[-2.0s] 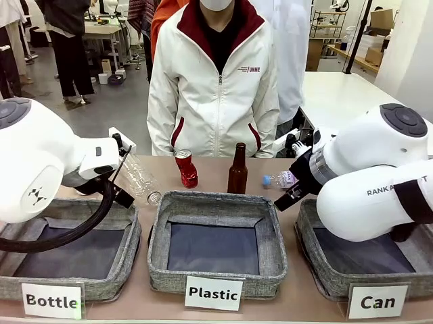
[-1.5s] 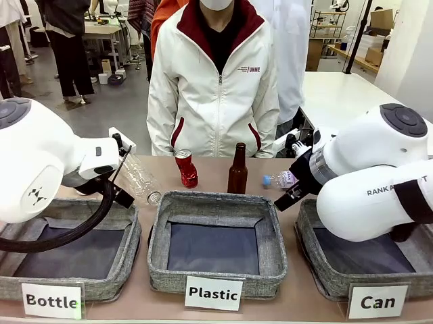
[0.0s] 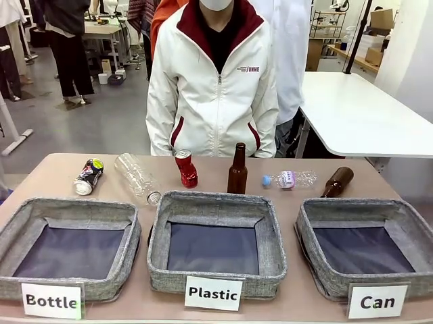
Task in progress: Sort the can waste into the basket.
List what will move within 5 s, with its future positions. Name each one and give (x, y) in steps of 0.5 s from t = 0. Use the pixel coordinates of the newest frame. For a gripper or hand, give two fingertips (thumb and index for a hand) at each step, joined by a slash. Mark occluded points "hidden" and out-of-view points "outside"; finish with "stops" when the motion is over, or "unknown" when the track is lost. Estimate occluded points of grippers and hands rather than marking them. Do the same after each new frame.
large clear plastic bottle: (137, 178) (137, 178) (137, 178) (136, 179) (169, 167) (203, 202) (216, 239) stops
hand on the left: outside (177, 147)/(173, 153) (153, 149)/(143, 155) (149, 170)/(139, 176) (177, 158)/(168, 168) (213, 194)/(198, 210) (217, 203)/(203, 215) (183, 123)/(179, 132) outside outside outside
robot's left gripper: outside outside outside (38, 155)/(24, 162) (79, 156)/(57, 162) outside outside outside (112, 161)/(93, 158) (119, 161)/(100, 157) (120, 143)/(109, 126)

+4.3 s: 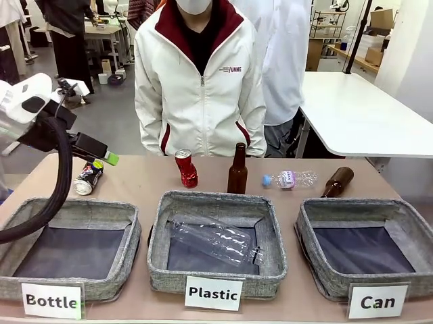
brown glass bottle: (337, 184) (337, 184) (337, 184) (337, 184) (337, 184) (339, 160) (242, 124) (213, 115) (147, 148) (120, 192) (106, 236)
hand on the left: outside outside outside outside outside (180, 150)/(177, 156) (216, 130)/(216, 140) (209, 125)/(214, 134) (158, 149)/(140, 158) (134, 174)/(111, 185) (120, 199)/(99, 210)
hand on the right: outside outside (272, 156)/(279, 158) (317, 140)/(320, 148) (329, 178)/(353, 187) (326, 158)/(345, 158) (250, 122)/(235, 136) (221, 115)/(214, 128) (210, 110)/(201, 120) stops
robot's left gripper: (115, 161)/(95, 157) (119, 153)/(102, 145) (122, 134)/(123, 110) (130, 133)/(134, 109) (137, 141)/(141, 120) (165, 168)/(166, 152) (173, 172)/(175, 157) (106, 130)/(109, 113) outside outside outside

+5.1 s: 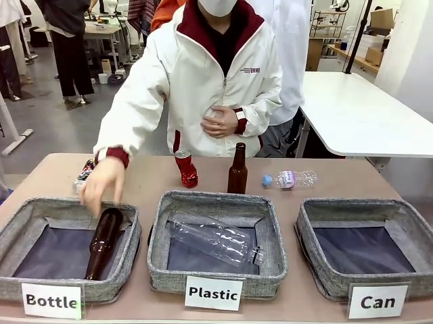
crushed red can: (187, 169) (187, 169) (187, 169) (187, 169) (187, 169) (187, 169) (187, 169) (184, 164) (170, 153) (115, 145) (59, 161)
hand on the left: (117, 204)/(97, 215) (165, 122)/(160, 128) outside outside outside outside outside outside outside outside outside
hand on the right: (212, 108)/(203, 118) (214, 108)/(205, 118) (210, 107)/(202, 117) (199, 108)/(192, 117) (194, 109)/(186, 117) (196, 109)/(188, 119) (206, 109)/(196, 120) (213, 113)/(208, 121) (223, 125)/(224, 133) (238, 163)/(247, 172) (226, 169)/(241, 181)
robot's left gripper: outside (8, 134)/(1, 109) (95, 138)/(92, 114) (154, 157)/(158, 137) (169, 172)/(174, 155) (179, 180)/(184, 164) (190, 172)/(194, 161) (195, 170)/(197, 165) (184, 155)/(186, 151) (114, 146)/(118, 140) (67, 167)/(74, 158)

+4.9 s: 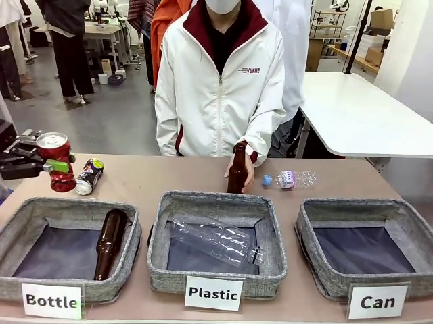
brown glass bottle: (237, 173) (229, 150) (220, 132) (210, 131) (184, 137) (128, 164) (89, 211) (78, 247) stops
crushed red can: (58, 162) (64, 159) (53, 160) (95, 190) (91, 147) hidden hidden hidden hidden (78, 143) (227, 184)
hand on the left: outside outside (208, 126)/(208, 142) (213, 122)/(206, 142) (193, 129)/(178, 147) (144, 157)/(116, 166) (107, 200)/(72, 207) (100, 217)/(74, 228) (150, 165)/(145, 176) (210, 124)/(216, 132) outside
hand on the right: (226, 176)/(245, 186) (224, 142)/(224, 161) (222, 123)/(214, 142) (214, 121)/(212, 140) (209, 114)/(202, 127) (209, 110)/(200, 121) (209, 110)/(200, 120) (208, 112)/(199, 122) (204, 112)/(198, 122) (201, 112)/(198, 123) (201, 114)/(198, 124)
robot's left gripper: (66, 167)/(73, 159) (71, 164)/(77, 157) (55, 162)/(63, 154) (85, 223)/(96, 212) (118, 149)/(123, 141) outside outside outside outside (103, 141)/(111, 136) (261, 192)/(263, 187)

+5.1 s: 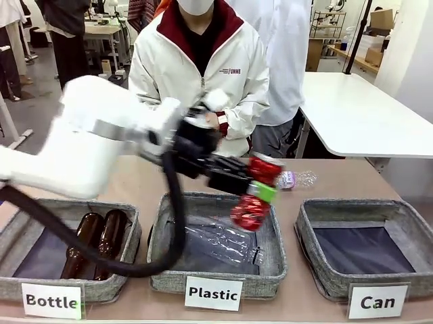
crushed red can: (257, 192) (340, 161) (365, 198) (367, 200) (362, 218) (348, 258) (354, 257) (358, 257) stops
small plastic bottle with blue cap: (290, 180) (290, 180) (290, 180) (290, 180) (290, 180) hidden hidden (217, 135) (205, 158) (198, 240) (191, 251)
hand on the left: outside outside (212, 124)/(215, 134) (214, 125)/(217, 135) (216, 127)/(217, 137) (218, 128)/(216, 139) outside (210, 136)/(212, 147) (204, 146)/(197, 168) (194, 236)/(178, 242) (198, 184)/(191, 196)
hand on the right: (202, 114)/(198, 124) outside outside outside outside (277, 169)/(292, 180) outside (225, 124)/(218, 146) (212, 121)/(206, 134) stops
robot's left gripper: (287, 194)/(288, 189) (360, 165)/(358, 161) (385, 203)/(383, 195) (386, 206)/(384, 198) (384, 210)/(381, 194) (383, 220)/(380, 192) (347, 190)/(342, 172) (234, 132)/(235, 121) (56, 112)/(60, 108) (3, 148)/(8, 156) (6, 148)/(11, 156)
robot's right gripper: outside outside outside outside outside outside outside outside (395, 179)/(383, 158) (371, 161)/(373, 132) (372, 162)/(372, 133)

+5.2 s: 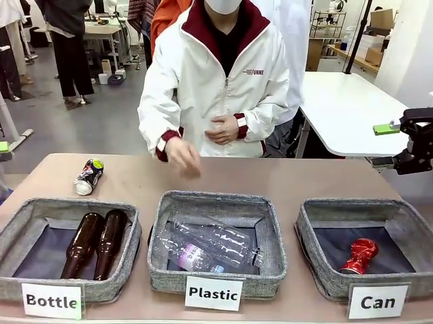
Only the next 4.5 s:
hand on the left: (199, 163)/(196, 177) (212, 123)/(219, 133) (207, 124)/(214, 133) (208, 125)/(215, 135) (218, 126)/(222, 137) (223, 124)/(230, 137) (223, 123)/(233, 139) (225, 130)/(234, 143) stops
hand on the right: (211, 119)/(205, 132) (202, 118)/(199, 128) (196, 119)/(194, 129) (197, 119)/(196, 130) (208, 120)/(204, 131) (220, 119)/(212, 130) (222, 122)/(212, 131) (220, 126)/(211, 135) stops
robot's left gripper: (5, 147)/(10, 155) (3, 149)/(8, 156) (62, 134)/(54, 143) (88, 163)/(75, 164) (88, 174)/(73, 175) (97, 170)/(71, 173) (98, 171)/(71, 173) (100, 175)/(73, 178) (99, 182)/(79, 183) (95, 182)/(82, 182)

